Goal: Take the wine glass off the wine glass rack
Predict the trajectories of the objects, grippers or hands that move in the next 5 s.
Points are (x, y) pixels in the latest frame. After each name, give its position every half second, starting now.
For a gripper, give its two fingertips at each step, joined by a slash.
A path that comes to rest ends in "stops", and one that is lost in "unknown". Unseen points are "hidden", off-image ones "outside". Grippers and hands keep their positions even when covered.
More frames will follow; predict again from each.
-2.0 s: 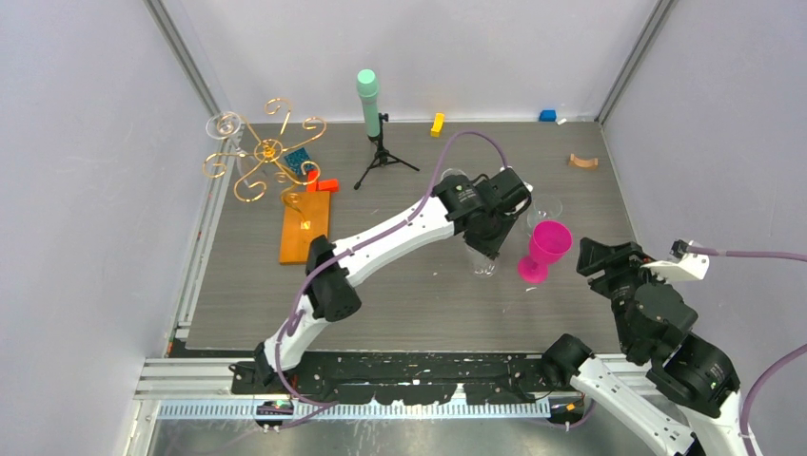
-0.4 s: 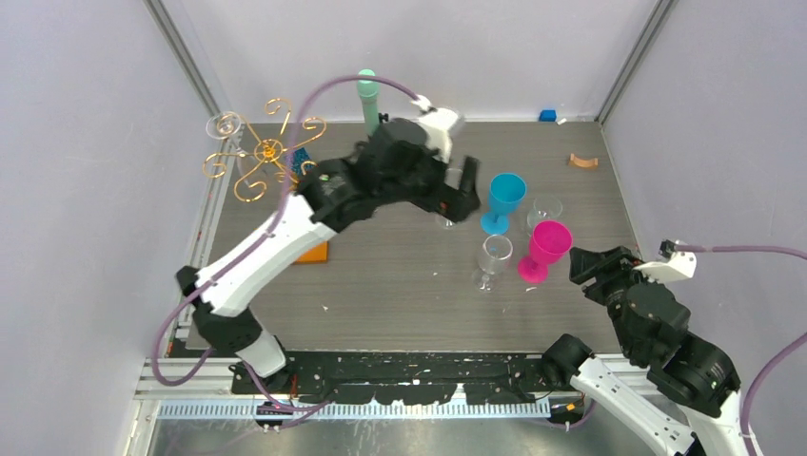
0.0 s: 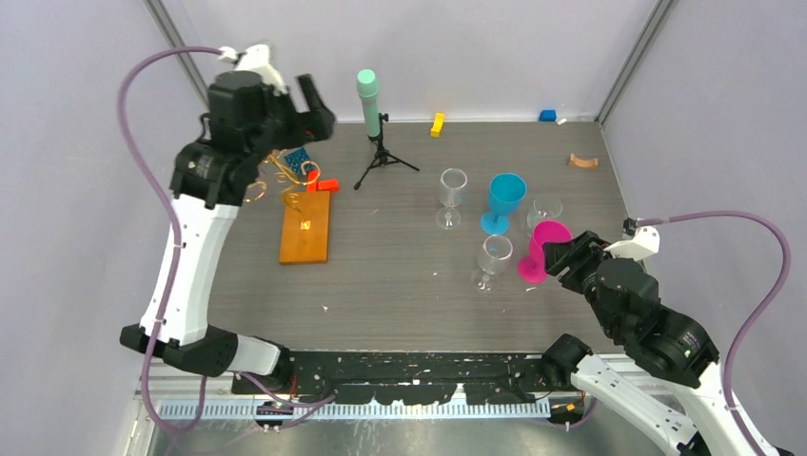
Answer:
tall clear wine glass: (233, 146) (233, 146) (233, 146) (234, 146) (236, 146) (237, 148) (230, 155) (220, 159) (218, 152) (218, 141) (216, 131)
robot's left gripper: (295, 124)/(335, 116) (197, 144)/(220, 113) (210, 148)/(219, 121) (216, 135)/(218, 122) (217, 127)/(217, 125) (217, 127)/(217, 124) (212, 132)/(212, 129) (205, 133)/(205, 131) (209, 130)/(210, 128) (205, 115)/(205, 113) (205, 108)/(206, 106)
robot's right gripper: (545, 243)/(565, 252) (540, 243)/(560, 251) (539, 247)/(560, 255) (554, 244)/(575, 253) (562, 244)/(582, 252) stops

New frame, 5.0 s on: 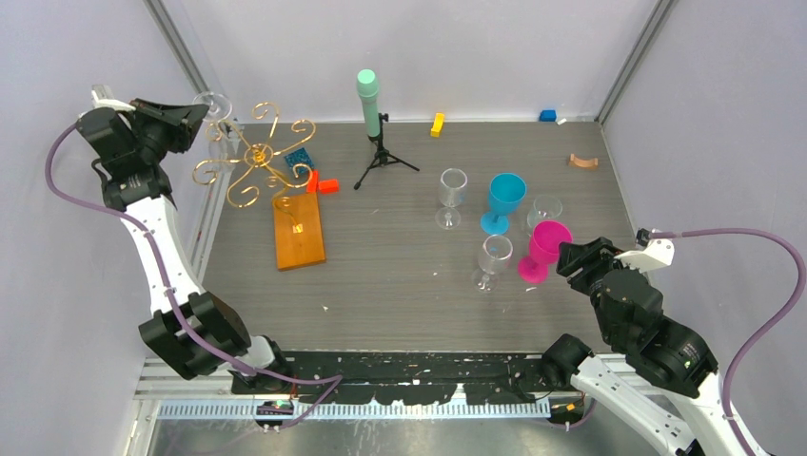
tall clear wine glass: (216, 131) (211, 136) (199, 149) (183, 125) (208, 91) (288, 104) (391, 161) (448, 219) (447, 233) (442, 232) (461, 209)
robot's left gripper: (205, 108)/(205, 106) (217, 116)/(217, 114) (191, 135)/(192, 133) (174, 107)/(176, 105) (198, 75)/(198, 74) (269, 83)/(268, 82) (398, 155)/(397, 154) (435, 200)/(436, 199) (435, 210)/(435, 208) (431, 208)/(432, 198) (419, 217)/(424, 198)
robot's right gripper: (562, 243)/(581, 252) (561, 243)/(580, 252) (562, 243)/(580, 253) (560, 244)/(579, 253) (558, 243)/(577, 253) (533, 238)/(557, 246) (471, 231)/(489, 222) (441, 234)/(453, 212) (433, 229)/(435, 222) (431, 215)/(431, 214) (475, 173)/(476, 173)

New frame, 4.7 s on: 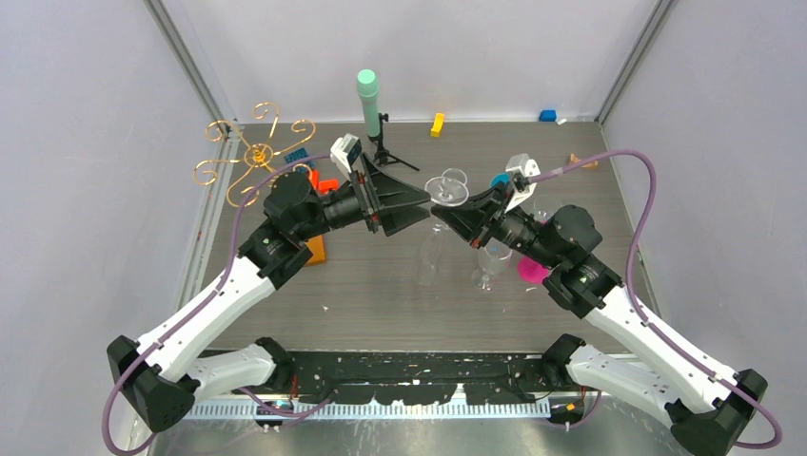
tall clear wine glass: (439, 231) (474, 195) (484, 192) (483, 192) (480, 194) (459, 195) (423, 212) (414, 225) (447, 238) (444, 244) (444, 254)
robot's left gripper: (428, 211)/(429, 194) (416, 219)/(420, 202) (429, 215)/(429, 200) (435, 209)/(433, 200) (439, 199)/(438, 198) (425, 200)/(425, 199) (401, 201)/(403, 201) (411, 226)/(414, 226) (445, 244)/(447, 245) (443, 251)/(445, 252) (442, 235)/(458, 246)
robot's right gripper: (436, 204)/(437, 204) (503, 162)/(504, 162) (524, 160)/(525, 161) (519, 164)/(519, 165) (516, 166)/(516, 167) (506, 169)/(511, 181) (515, 189)/(528, 198) (530, 205)/(548, 215) (542, 212)/(559, 223) (542, 216)/(560, 226) (547, 218)/(564, 229)

